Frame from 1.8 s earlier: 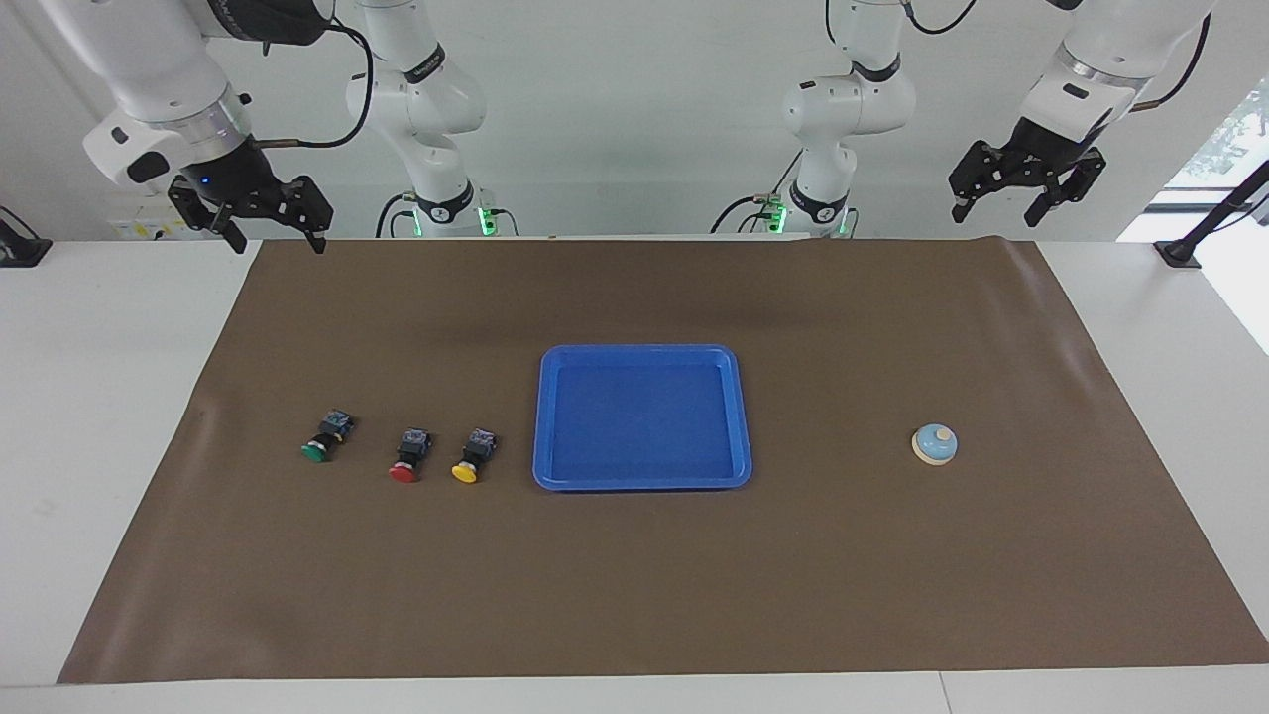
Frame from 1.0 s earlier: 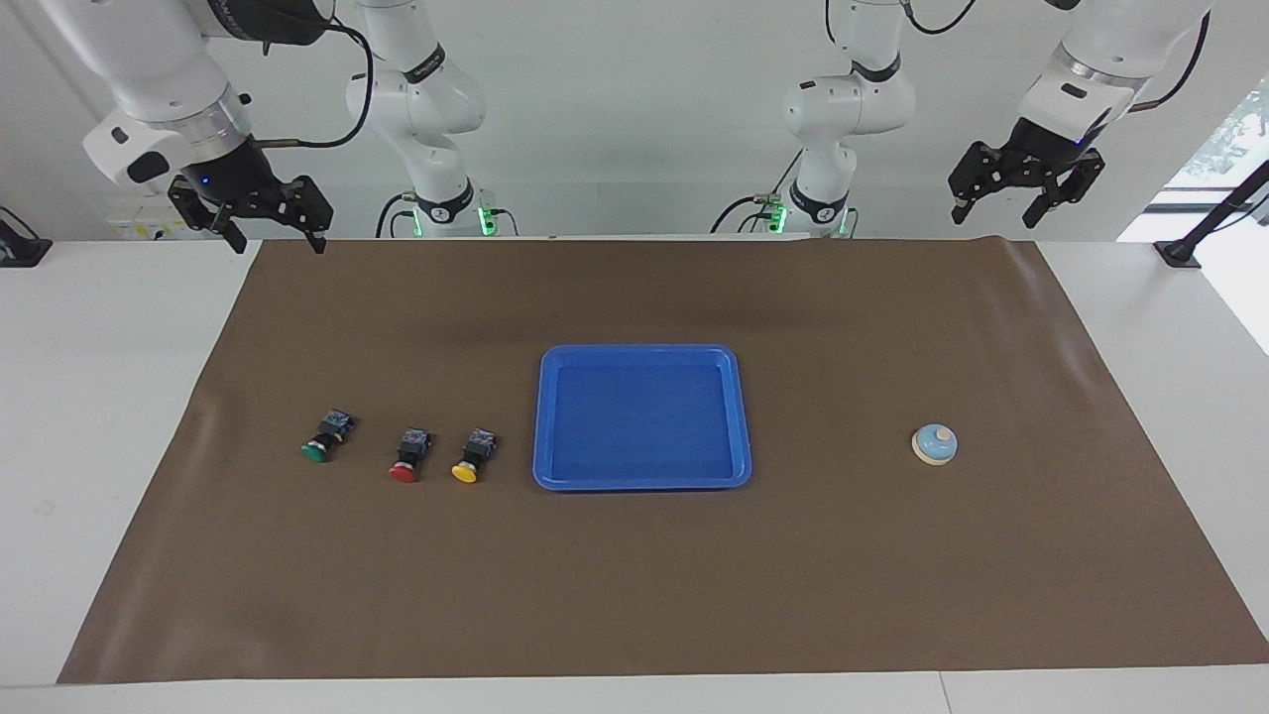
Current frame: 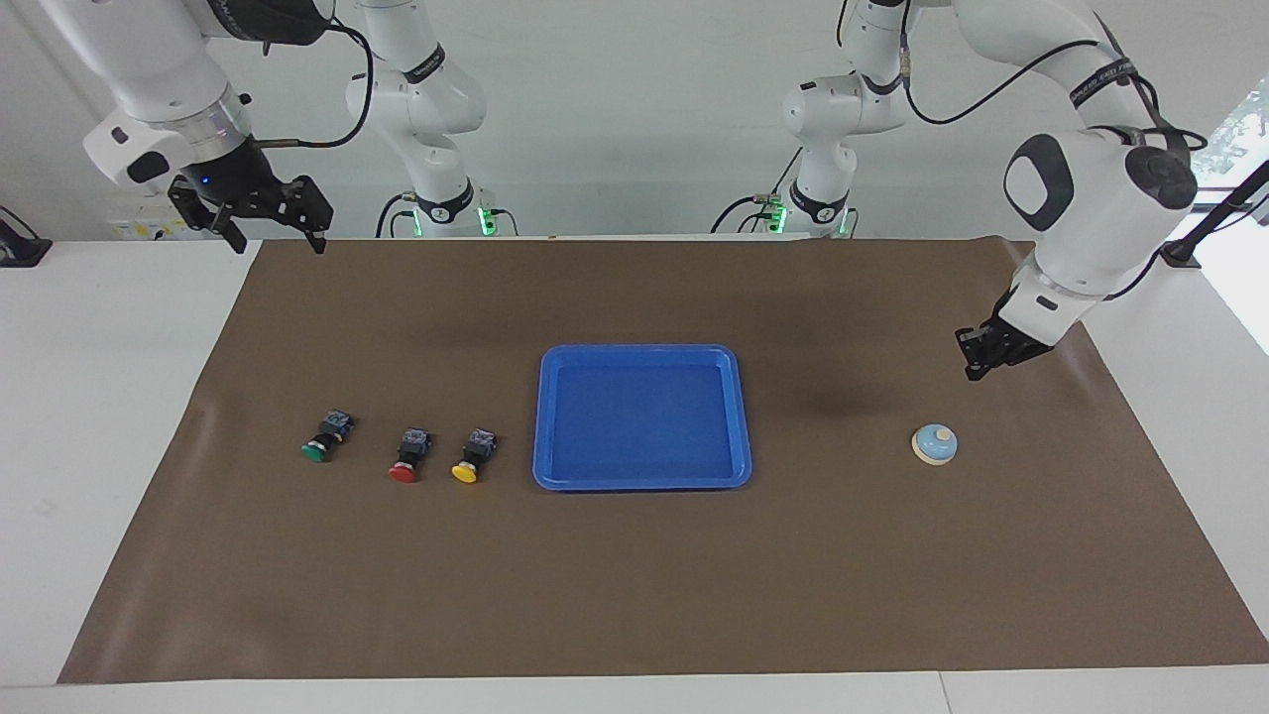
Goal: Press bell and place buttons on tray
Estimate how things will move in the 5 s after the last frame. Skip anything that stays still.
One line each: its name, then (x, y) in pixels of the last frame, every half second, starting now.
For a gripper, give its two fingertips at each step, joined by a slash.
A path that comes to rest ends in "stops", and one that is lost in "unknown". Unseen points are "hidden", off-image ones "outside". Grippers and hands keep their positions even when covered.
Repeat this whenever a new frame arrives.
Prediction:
robot's left gripper: (974, 372)/(975, 372) (954, 410)/(954, 410) (950, 426)/(950, 426) (944, 438)/(945, 438) (980, 407)/(981, 407) (992, 294)/(1028, 293) (963, 257)/(1025, 257) (958, 243)/(1020, 243) (957, 244)/(1019, 244) (964, 239)/(1026, 239) (975, 200)/(1041, 200)

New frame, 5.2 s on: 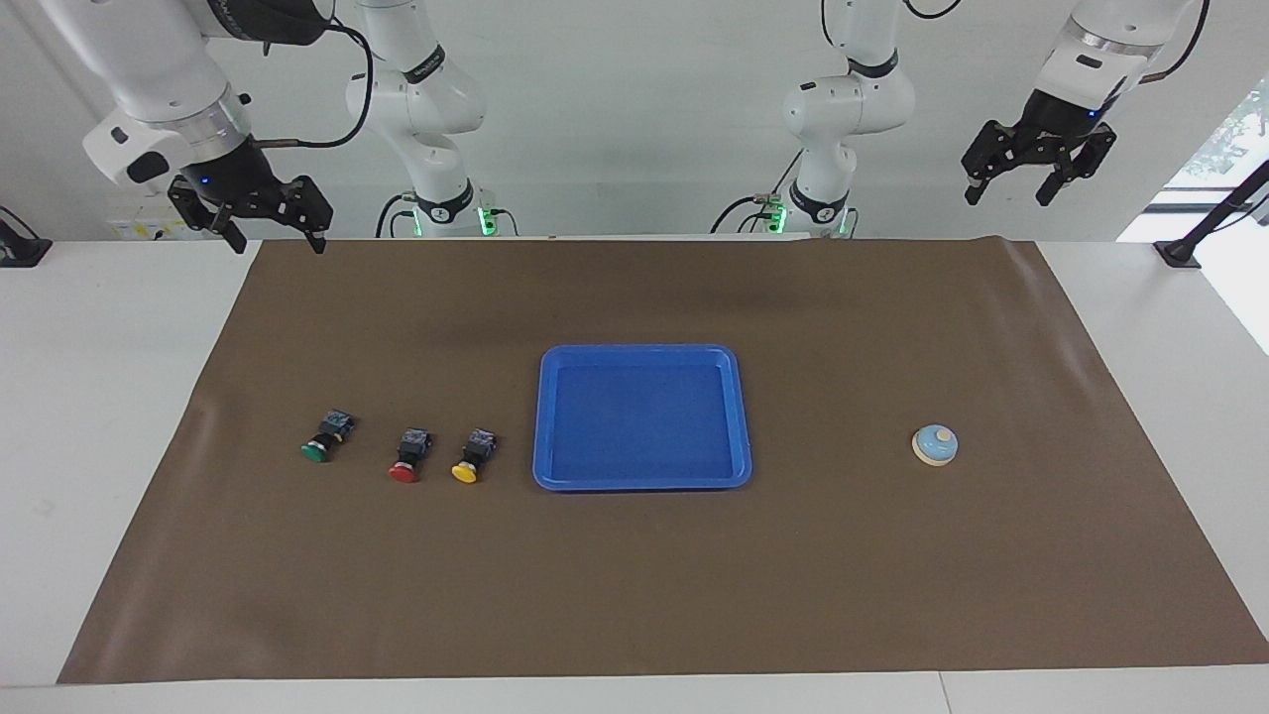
robot's right gripper: (244, 247)/(317, 247) (244, 247)/(317, 247) (244, 247)/(317, 247) (244, 247)/(317, 247) (244, 247)/(317, 247) (244, 247)/(317, 247) (243, 247)/(317, 247) (245, 250)/(318, 250) (299, 305)/(366, 308) (394, 367)/(451, 377) (428, 400)/(482, 409)

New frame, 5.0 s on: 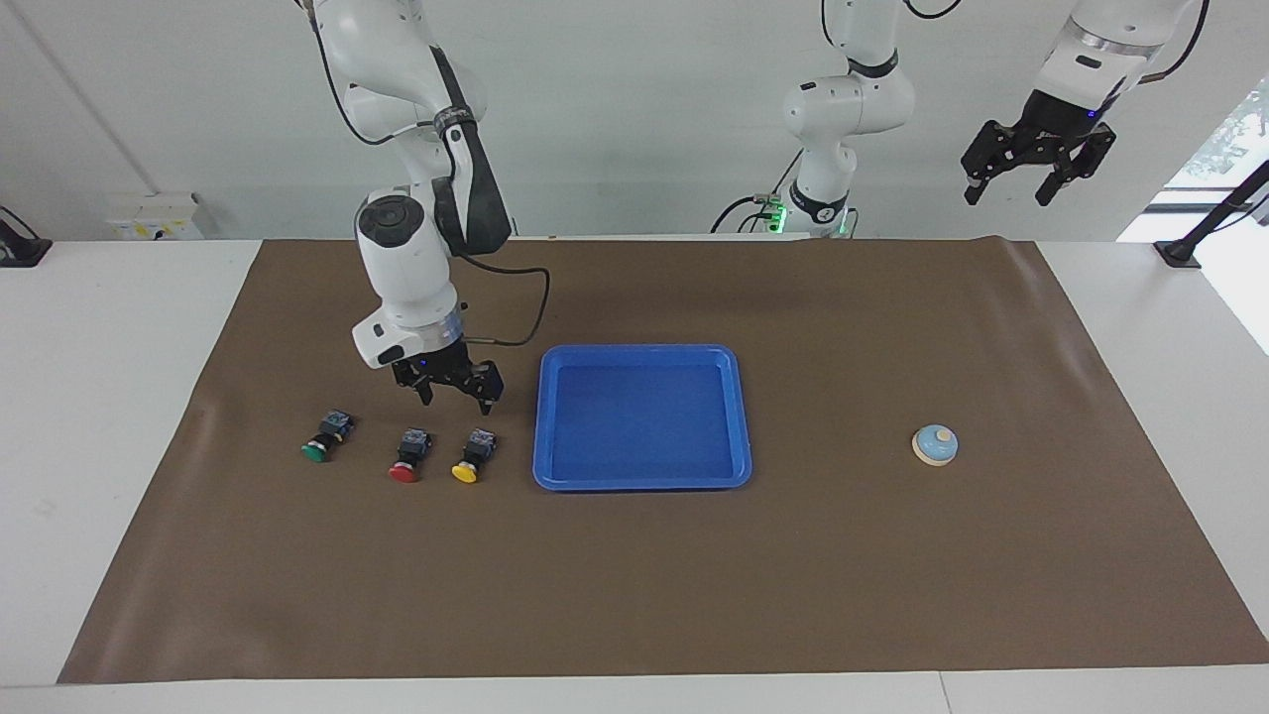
yellow push button: (474, 456) (474, 456) (474, 456) (474, 456) (474, 456) (474, 456) (474, 456) (474, 458) (501, 444) (580, 408) (592, 410)
robot's left gripper: (974, 199)/(1040, 199) (974, 199)/(1040, 199) (974, 199)/(1040, 199) (974, 199)/(1040, 199) (974, 199)/(1040, 199) (972, 199)/(1038, 199) (970, 203)/(1037, 204) (958, 249)/(1023, 252) (938, 256)/(1003, 260) (928, 258)/(992, 261) (924, 259)/(988, 263)
robot's right gripper: (431, 402)/(485, 411) (456, 429)/(507, 438) (459, 440)/(507, 453) (460, 443)/(507, 458) (459, 444)/(504, 459) (458, 447)/(497, 460) (459, 448)/(495, 461) (469, 453)/(489, 460) (487, 440)/(510, 447) (570, 400)/(595, 403) (584, 408)/(606, 410)

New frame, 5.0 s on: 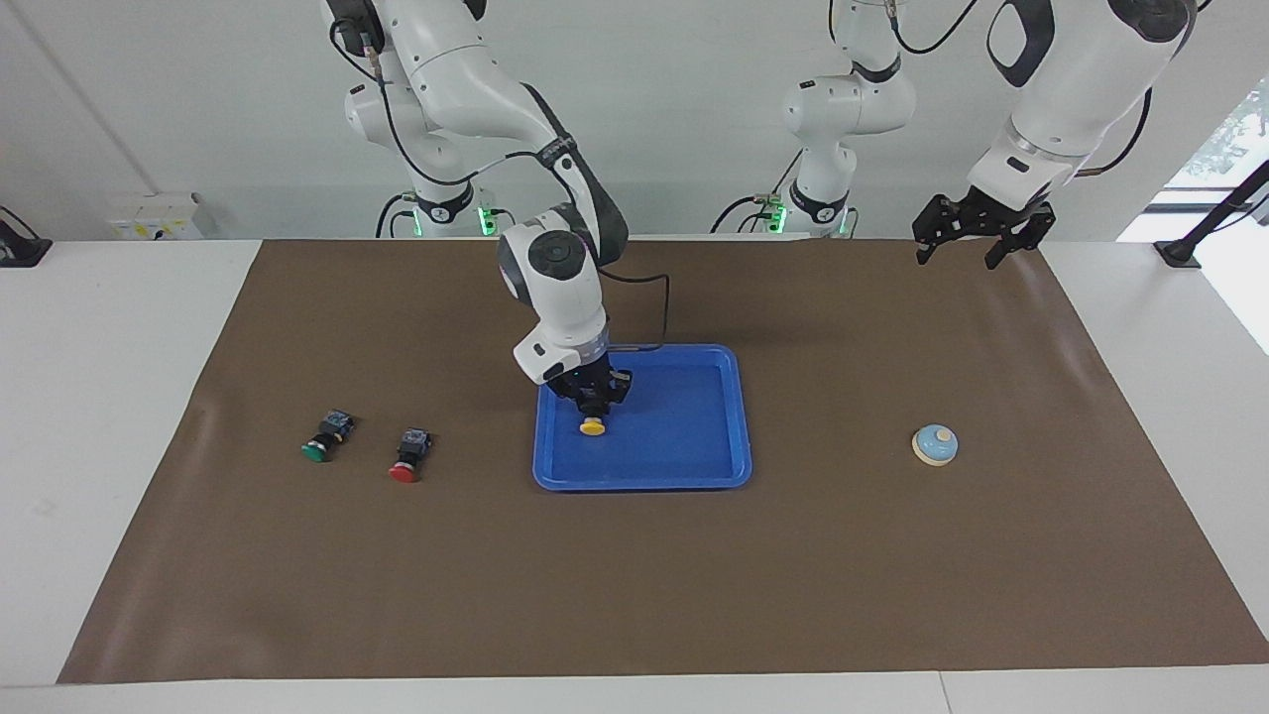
red push button: (408, 456) (408, 456) (408, 456) (408, 456) (408, 456) (408, 456) (409, 456) (441, 450) (549, 417) (634, 397) (642, 407)
robot's right gripper: (583, 409)/(606, 411) (578, 411)/(606, 415) (516, 395)/(567, 411) (397, 415)/(448, 431) (388, 432)/(438, 445) (394, 445)/(438, 456) (407, 448)/(429, 454) (427, 445)/(450, 449) (548, 404)/(573, 407) (632, 390)/(656, 393) (634, 405)/(656, 407)

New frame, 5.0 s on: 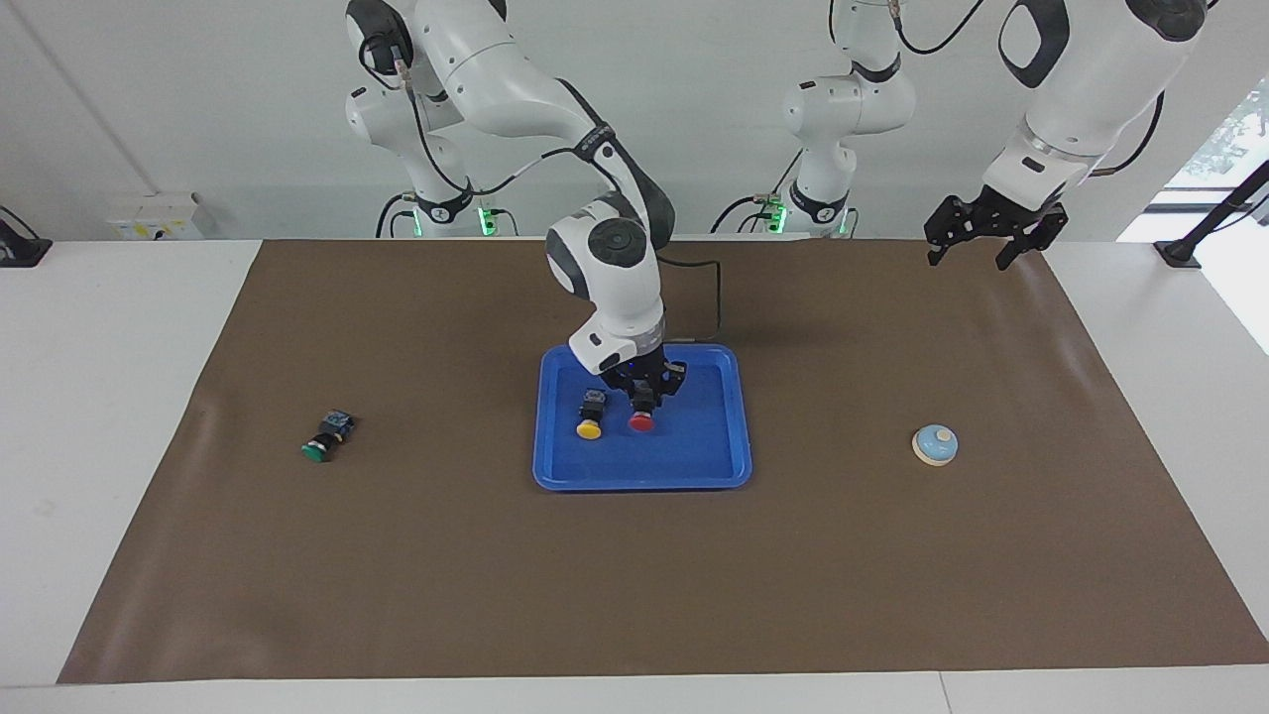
green push button: (325, 436) (325, 436) (325, 436) (325, 436) (325, 436) (325, 436) (325, 436) (325, 436) (331, 440) (354, 436) (486, 411)
robot's right gripper: (634, 404)/(656, 407) (629, 405)/(653, 408) (612, 393)/(663, 403) (470, 394)/(523, 413) (340, 410)/(387, 433) (314, 414)/(358, 435) (319, 418)/(363, 438) (323, 423)/(361, 441) (334, 433)/(352, 442) (352, 426)/(373, 434) (516, 391)/(540, 395)

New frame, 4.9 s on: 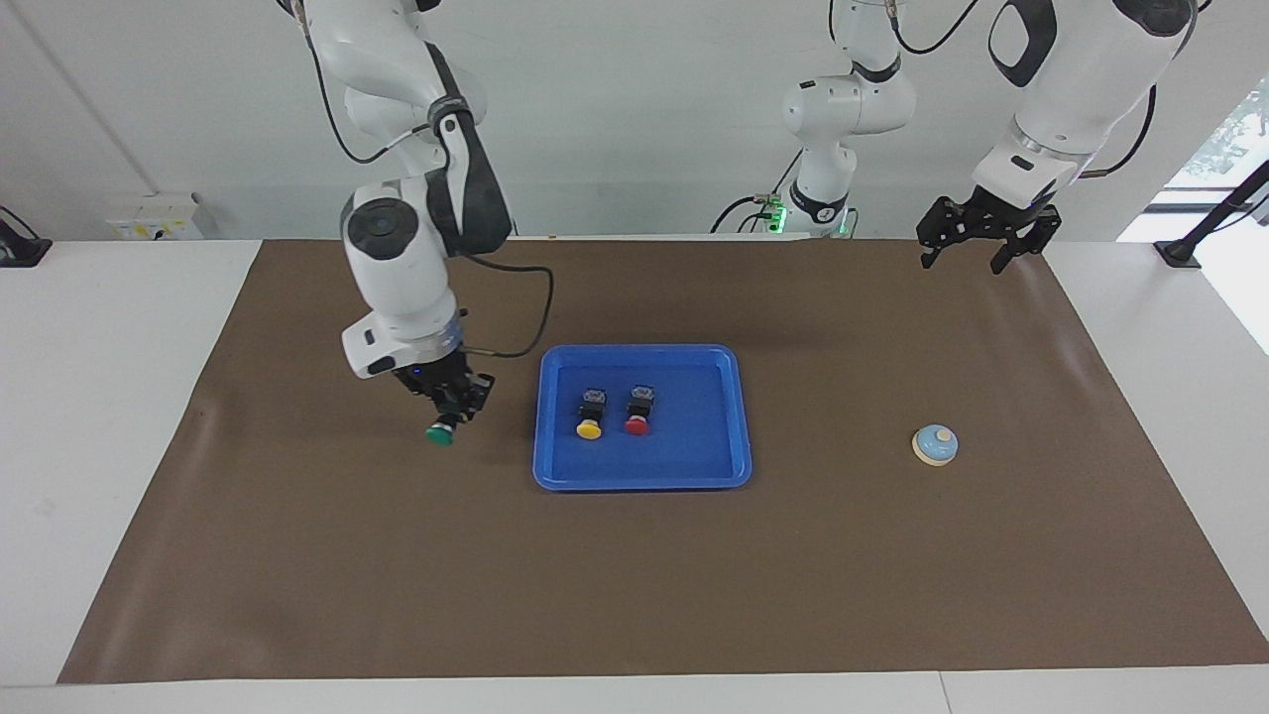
green push button: (448, 420) (631, 373) (688, 387) (688, 397) stops
robot's left gripper: (929, 263)/(994, 267) (930, 263)/(994, 267) (936, 266)/(992, 269) (972, 288)/(973, 288) (956, 358)/(957, 358) (952, 391)/(952, 391) (953, 397)/(954, 397) (961, 404)/(962, 404) (957, 422)/(957, 422) (944, 429)/(944, 429) (942, 436)/(942, 436)
robot's right gripper: (479, 402)/(503, 407) (620, 366)/(644, 368) (679, 382)/(701, 384) (678, 397)/(700, 399) (667, 397)/(704, 401) (612, 383)/(668, 393) (447, 354)/(511, 364) (311, 303)/(382, 302) (278, 231)/(354, 235) stops

